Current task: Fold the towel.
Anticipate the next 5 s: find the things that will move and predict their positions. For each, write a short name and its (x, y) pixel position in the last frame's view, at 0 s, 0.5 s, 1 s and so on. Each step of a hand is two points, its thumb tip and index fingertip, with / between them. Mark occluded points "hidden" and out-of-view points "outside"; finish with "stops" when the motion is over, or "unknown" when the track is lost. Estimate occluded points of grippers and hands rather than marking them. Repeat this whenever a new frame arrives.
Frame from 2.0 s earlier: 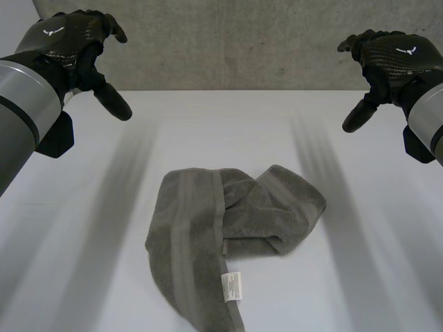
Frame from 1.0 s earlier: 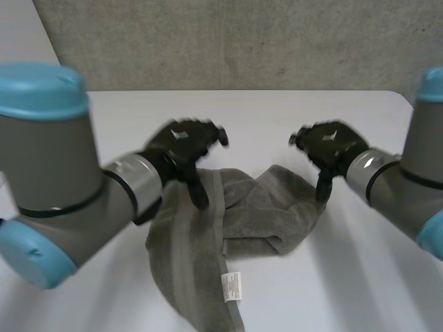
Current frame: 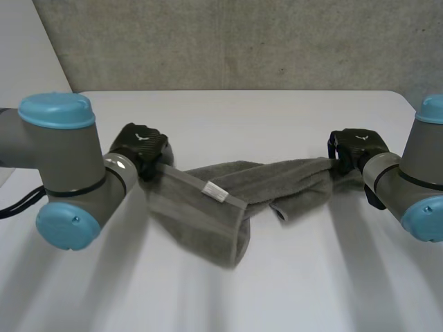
grey towel: (242, 196) (241, 196) (240, 196) (241, 194) (242, 190) (244, 186) (239, 179) (237, 171) (239, 173) (239, 152) (240, 154)
left robot hand: (158, 169)/(165, 156) (165, 188)/(184, 143) (225, 227)/(243, 199) (230, 236)/(239, 220) (209, 216)/(220, 203) (167, 173)/(176, 158) (149, 163)/(154, 145) (143, 157)/(145, 141) (138, 151)/(142, 134) (119, 116)/(126, 96) (128, 138)/(135, 119)
right robot hand: (339, 171)/(332, 156) (334, 186)/(326, 144) (331, 191)/(322, 141) (330, 191)/(320, 139) (330, 189)/(320, 137) (312, 216)/(276, 165) (282, 250)/(248, 196) (313, 205)/(298, 161) (307, 180)/(297, 161) (319, 140)/(300, 116) (319, 156)/(303, 134)

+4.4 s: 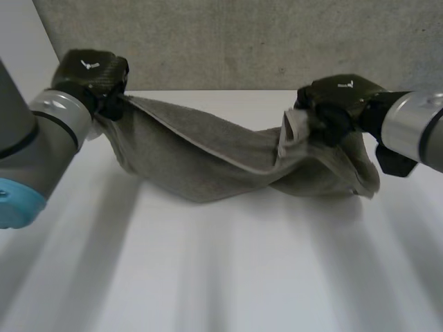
grey towel: (239, 152) (240, 153) (241, 155) (243, 156) (244, 158) (246, 161) (248, 162) (247, 162) (246, 164) (243, 163) (239, 137)
left robot hand: (118, 112)/(124, 91) (127, 134)/(133, 115) (135, 156)/(142, 138) (143, 174)/(149, 157) (143, 178)/(149, 161) (143, 182)/(150, 165) (142, 185)/(150, 168) (142, 186)/(149, 168) (138, 183)/(146, 164) (132, 171)/(140, 153) (134, 149)/(141, 131)
right robot hand: (318, 136)/(300, 113) (319, 153)/(302, 131) (320, 169)/(305, 148) (318, 185)/(305, 164) (309, 201)/(299, 173) (299, 217)/(293, 181) (296, 227)/(293, 186) (323, 209)/(320, 181) (339, 201)/(332, 180) (339, 200)/(324, 177) (338, 167)/(325, 144)

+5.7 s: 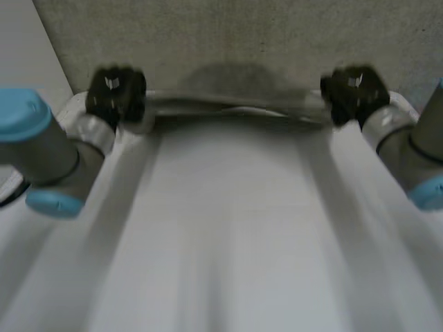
grey towel: (234, 100) (236, 132) (239, 157) (239, 160) (240, 156) (242, 149) (232, 134) (235, 81) (235, 84) (239, 149) (247, 168)
left robot hand: (136, 118)/(142, 101) (138, 159)/(145, 142) (138, 188)/(146, 171) (135, 190)/(143, 173) (130, 185)/(138, 169) (115, 168)/(125, 148) (72, 89)/(84, 57) outside outside (125, 146)/(133, 129) (122, 151)/(132, 132)
right robot hand: (336, 120)/(326, 99) (336, 169)/(323, 139) (336, 205)/(321, 167) (338, 201)/(326, 170) (348, 186)/(339, 165) (367, 160)/(357, 139) (389, 98)/(372, 76) outside outside (353, 152)/(340, 131) (373, 148)/(360, 128)

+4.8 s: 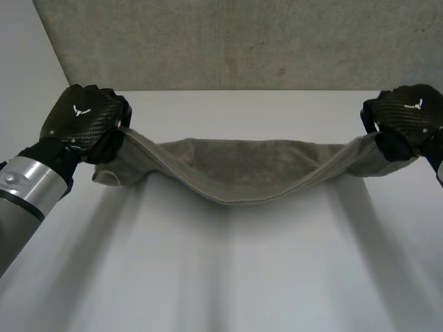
grey towel: (248, 168) (247, 169) (246, 170) (245, 170) (244, 171) (244, 171) (258, 169) (252, 172) (247, 174) (242, 176) (242, 176)
left robot hand: (115, 149)/(125, 129) (132, 153)/(142, 137) (137, 155)/(148, 129) (134, 156)/(148, 110) (129, 193)/(151, 146) (138, 214)/(148, 174) (136, 214)/(141, 172) (141, 195)/(146, 163) (145, 176)/(152, 154) (153, 165)/(161, 151) (173, 188)/(183, 172)
right robot hand: (383, 150)/(370, 130) (357, 144)/(345, 125) (347, 144)/(334, 116) (348, 150)/(334, 105) (350, 196)/(332, 144) (361, 194)/(350, 174) (393, 184)/(384, 165) (360, 184)/(347, 151) (326, 183)/(309, 138) (301, 188)/(281, 132) (309, 210)/(290, 155)

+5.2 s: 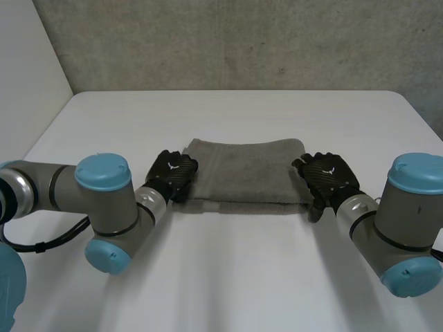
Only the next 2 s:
left robot hand: (181, 198)/(192, 181) (181, 199)/(192, 182) (178, 204)/(192, 180) (173, 209)/(194, 169) (166, 198)/(190, 145)
right robot hand: (313, 219)/(294, 164) (313, 219)/(294, 164) (314, 218)/(295, 163) (314, 214)/(297, 170) (314, 208)/(299, 182)

